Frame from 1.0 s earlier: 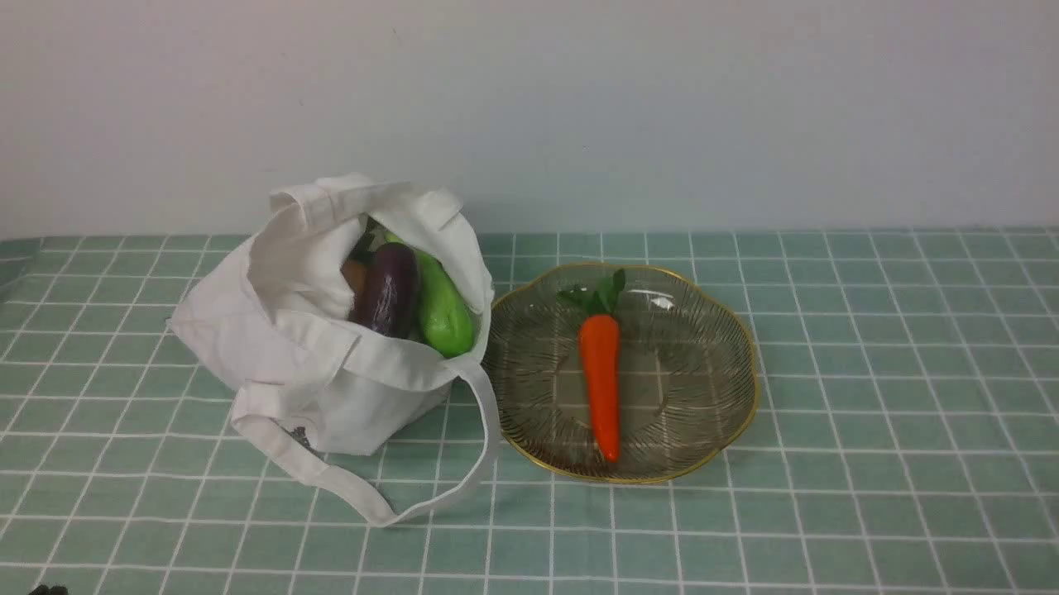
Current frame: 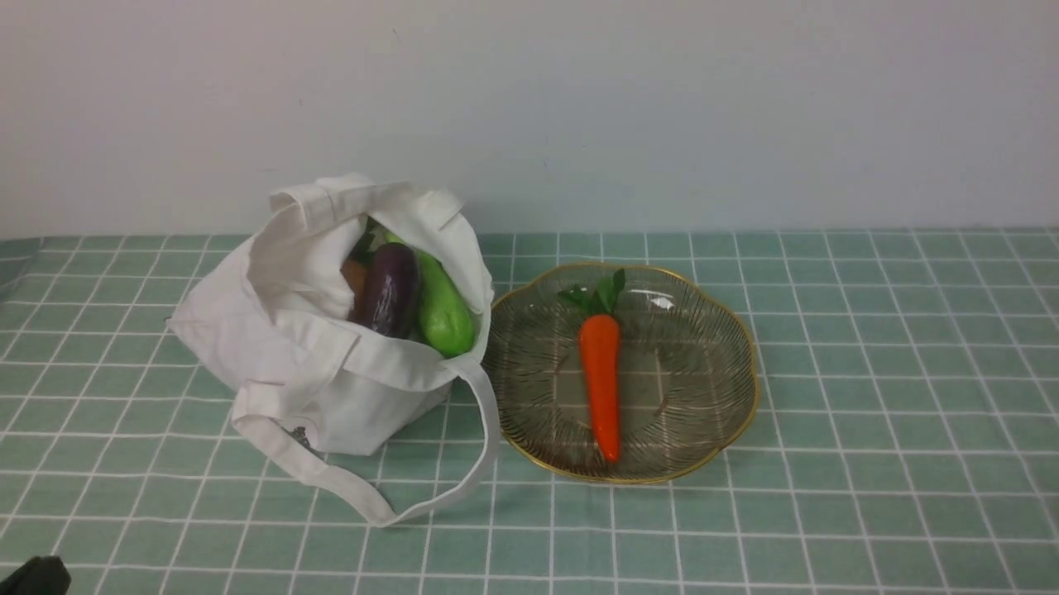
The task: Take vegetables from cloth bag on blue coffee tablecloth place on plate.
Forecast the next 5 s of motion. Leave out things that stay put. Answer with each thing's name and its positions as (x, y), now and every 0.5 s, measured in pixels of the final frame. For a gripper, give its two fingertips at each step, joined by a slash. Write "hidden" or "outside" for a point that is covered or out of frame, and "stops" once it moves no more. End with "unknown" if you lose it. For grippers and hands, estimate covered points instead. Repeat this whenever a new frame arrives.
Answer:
purple eggplant: (386, 301) (386, 301) (386, 301) (382, 302) (376, 303) (376, 291) (395, 228) (459, 283) (522, 338) (566, 359) (557, 360)
robot's left gripper: (50, 582)/(50, 582) outside (147, 354)/(147, 354) (365, 272)/(366, 273) (366, 263)/(424, 284) (355, 273)/(398, 288) (377, 122)/(429, 131) (555, 209)/(601, 215) (550, 282)/(606, 288) (481, 100)/(499, 106) (197, 40)/(197, 40)

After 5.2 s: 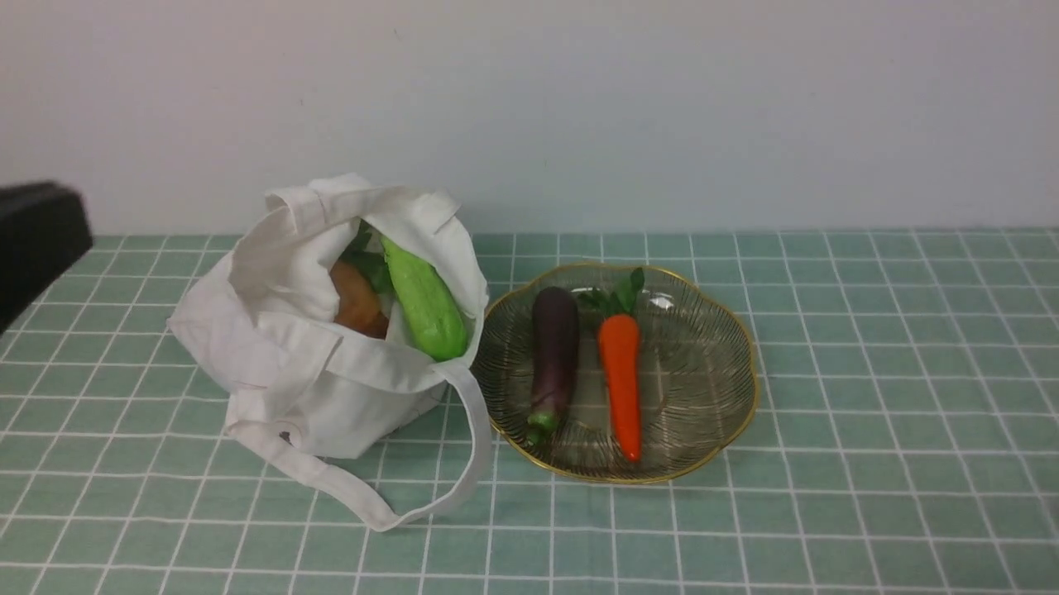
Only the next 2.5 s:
robot's left gripper: (73, 200)/(73, 200) outside (6, 478)/(6, 478) outside stops

